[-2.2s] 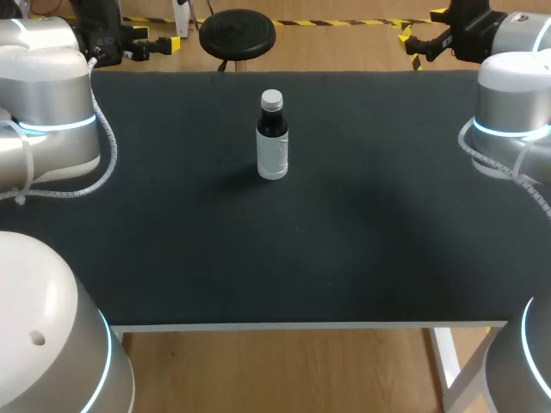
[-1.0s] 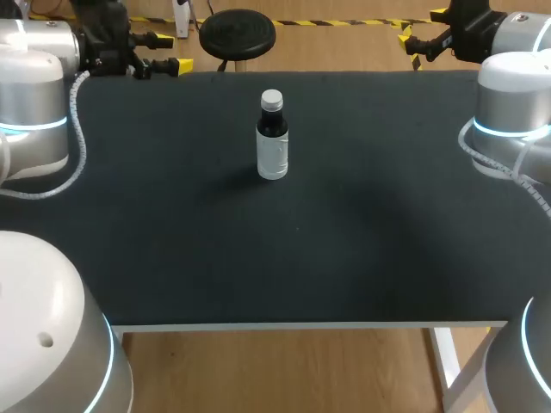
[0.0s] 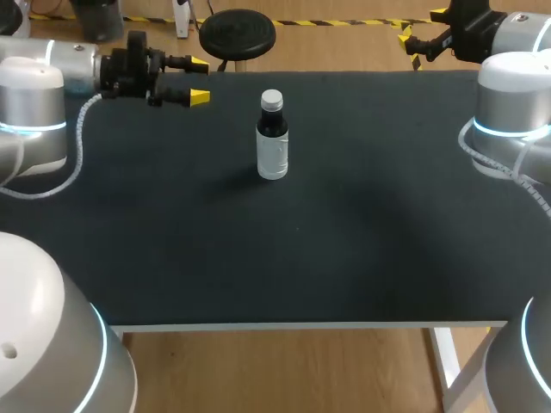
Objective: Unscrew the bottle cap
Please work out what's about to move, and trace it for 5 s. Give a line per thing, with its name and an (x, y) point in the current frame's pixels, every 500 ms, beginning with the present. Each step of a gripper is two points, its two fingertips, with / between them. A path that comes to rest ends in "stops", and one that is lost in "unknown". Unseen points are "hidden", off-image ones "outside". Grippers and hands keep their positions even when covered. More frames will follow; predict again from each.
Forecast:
robot's left gripper: (210, 68)/(210, 93) (217, 74)/(213, 99) (219, 76)/(215, 102) (233, 90)/(227, 118) (250, 95)/(244, 123) (264, 98)/(257, 125) (273, 99)/(265, 125) (280, 101)/(271, 127) (285, 101)/(275, 127) (283, 108)/(278, 120) (282, 104)/(278, 116)

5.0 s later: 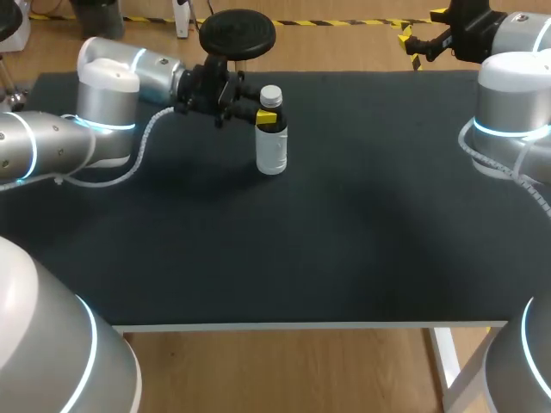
robot's right gripper: (398, 38)/(427, 16) (398, 38)/(427, 16) (398, 38)/(427, 16) (398, 38)/(427, 16) (397, 38)/(425, 16) (383, 51)/(399, 23) (362, 61)/(367, 35) (348, 69)/(350, 43) (346, 69)/(348, 43) (341, 69)/(343, 43) (318, 75)/(320, 49)

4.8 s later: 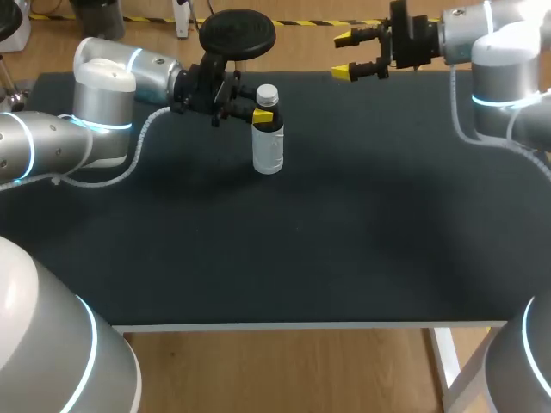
robot's right gripper: (329, 71)/(331, 45) (302, 79)/(305, 53) (284, 87)/(288, 61) (275, 96)/(278, 70) (270, 98)/(272, 71) (264, 100)/(265, 73) (259, 101)/(260, 75) (259, 100)/(260, 78) (259, 97)/(259, 85) (263, 100)/(260, 88) (261, 98)/(253, 87)

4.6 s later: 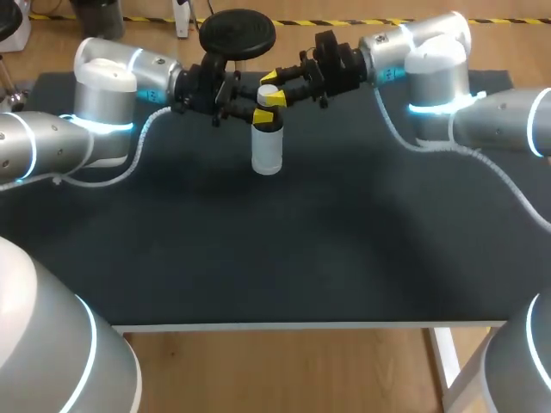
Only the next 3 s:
white bottle cap: (268, 95) (268, 92) (268, 90) (275, 79) (317, 85) (334, 102) (344, 121)
robot's right gripper: (262, 100)/(258, 88) (262, 98)/(253, 86) (266, 97)/(255, 87) (274, 87)/(262, 77) (317, 87)/(307, 78) (330, 111)/(323, 103) (339, 127)/(335, 119)

